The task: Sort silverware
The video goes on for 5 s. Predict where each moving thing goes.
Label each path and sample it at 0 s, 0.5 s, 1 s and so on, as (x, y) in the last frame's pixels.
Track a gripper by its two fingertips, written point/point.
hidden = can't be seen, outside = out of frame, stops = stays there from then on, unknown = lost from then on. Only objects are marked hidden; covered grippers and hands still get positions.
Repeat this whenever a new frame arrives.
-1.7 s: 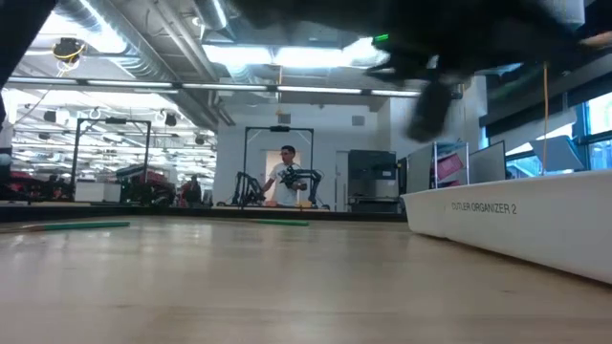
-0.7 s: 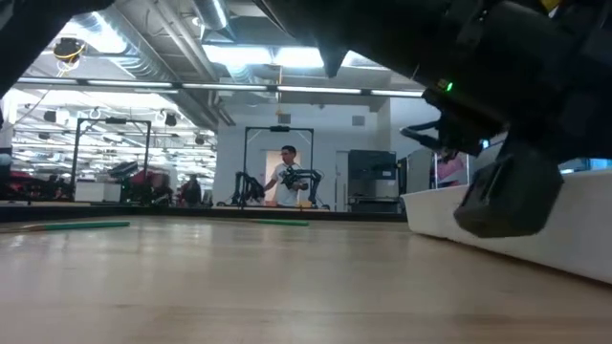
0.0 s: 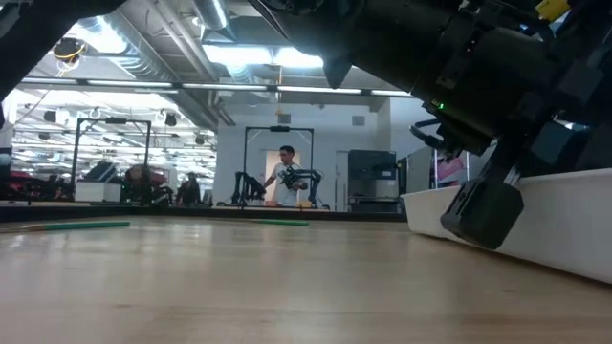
robot's left gripper: outside outside outside (396, 34)/(413, 16) (284, 89)/(296, 83) (281, 150)/(291, 144) (279, 159)/(289, 153) (281, 158)/(290, 152) (247, 167)/(255, 164) (155, 150)/(158, 146) (76, 190)/(88, 186)
robot's right gripper: (475, 46)/(474, 49) (484, 49)/(483, 53) (501, 83)/(499, 87) (478, 111)/(476, 115) (459, 135)/(458, 138) (470, 184)/(469, 185) (500, 203)/(498, 204) (490, 169)/(487, 171) (426, 107)/(426, 110) (401, 97)/(402, 100) (394, 106)/(395, 109)

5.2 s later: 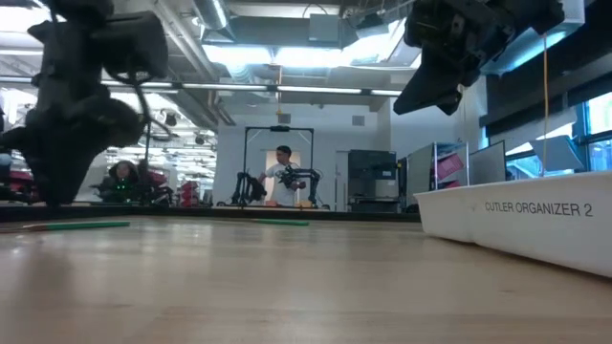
green-handled wooden knife: (63, 227) (63, 227) (63, 227) (63, 227) (65, 226) (118, 177) (219, 113) (302, 80) (334, 71) (346, 68) (358, 65)
robot's left gripper: (59, 204)/(70, 202) (44, 221)/(56, 220) (33, 234)/(46, 236) (37, 237)/(52, 237) (46, 236)/(50, 236) (142, 201)/(146, 199) (255, 107)/(257, 104) (305, 78)/(306, 73) (343, 73)/(345, 68) (356, 63)/(358, 58) (355, 64)/(357, 59)
robot's right gripper: (394, 106)/(394, 109) (395, 106)/(395, 109) (395, 106)/(395, 109) (395, 106)/(395, 109) (396, 106)/(395, 109) (396, 106)/(395, 109) (384, 91)/(385, 95) (352, 54)/(354, 64) (344, 49)/(349, 71) (343, 53)/(349, 74) (328, 53)/(334, 75)

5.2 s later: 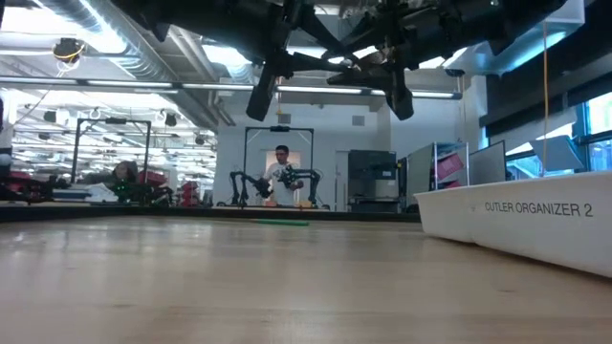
green-handled wooden knife: (360, 65) (380, 77) (432, 69) (560, 61) (608, 107) hidden hidden hidden hidden hidden hidden
robot's left gripper: (355, 67)/(357, 61) (356, 68)/(360, 58) (360, 49)/(365, 25) (332, 95)/(335, 74) (318, 114)/(322, 94) (319, 113)/(323, 93) (319, 117)/(324, 98) (316, 122)/(320, 105) (304, 138)/(307, 126) (270, 179)/(273, 176) (262, 217)/(265, 217)
robot's right gripper: (322, 57)/(327, 79) (324, 66)/(325, 69) (357, 53)/(357, 55) (457, 24)/(458, 26) outside outside outside outside (610, 34)/outside (520, 39)/(527, 46) (472, 7)/(474, 17)

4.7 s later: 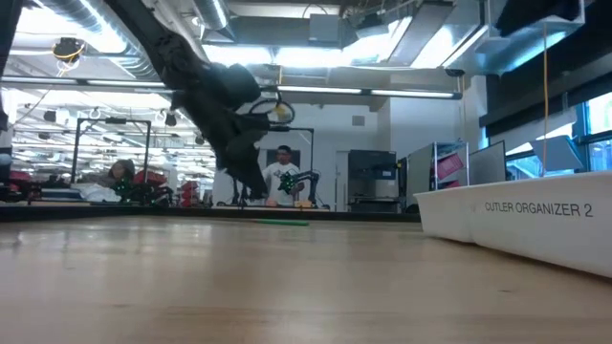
green-handled wooden knife: (260, 222) (262, 222) (254, 222) (247, 222) (240, 223) (231, 221) (240, 198) (279, 144) (305, 103) (306, 99) (308, 96)
robot's left gripper: (262, 191)/(265, 190) (265, 217)/(267, 218) (242, 228)/(242, 229) (227, 238)/(228, 238) (227, 239)/(227, 240) (228, 241)/(230, 240) (248, 211)/(250, 207) (298, 155)/(300, 149) (327, 112)/(329, 105) (328, 110)/(329, 103) (330, 106)/(332, 99)
robot's right gripper: (500, 30)/(504, 37) (458, 7)/(459, 17) (430, 46)/(434, 54) (401, 45)/(405, 56) (390, 35)/(394, 46) (391, 46)/(395, 56) (393, 50)/(397, 59) (379, 43)/(378, 51) (361, 77)/(357, 81) (355, 94)/(348, 96) (347, 112)/(340, 112)

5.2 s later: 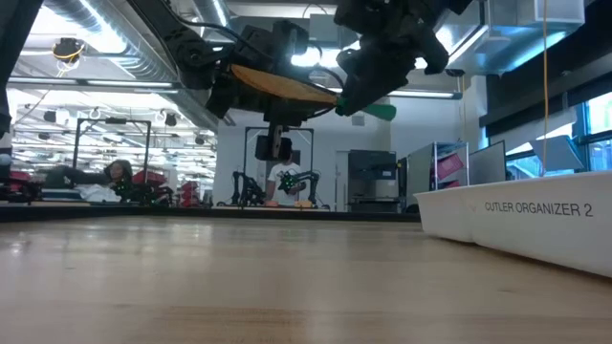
green-handled wooden knife: (309, 94) (330, 106) (432, 126) hidden hidden hidden hidden hidden hidden hidden hidden
robot's left gripper: (332, 103)/(333, 96) (332, 107)/(332, 94) (331, 112)/(331, 97) (365, 130)/(371, 117) (370, 117)/(378, 100) (370, 113)/(378, 95) (370, 109)/(378, 91) outside outside outside outside
robot's right gripper: (343, 112)/(337, 112) (360, 120)/(359, 120) (454, 129)/(451, 129) outside outside outside outside (559, 43)/(543, 47) (513, 162)/(505, 162) (530, 183)/(522, 182) (522, 174)/(516, 172)

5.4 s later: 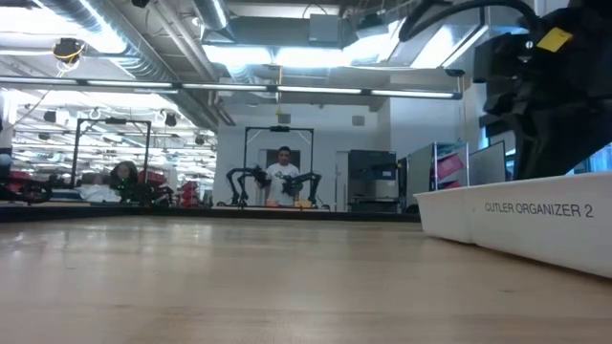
robot's left gripper: outside outside outside outside outside (154, 32)/(150, 21) (159, 60)/(155, 51) (160, 84)/(156, 75) stops
robot's right gripper: (526, 200)/(519, 198) (549, 200)/(540, 199) (540, 140)/(532, 142) outside outside outside/(518, 5) (499, 72)/(496, 78) (479, 92)/(478, 97) (469, 103)/(469, 107) stops

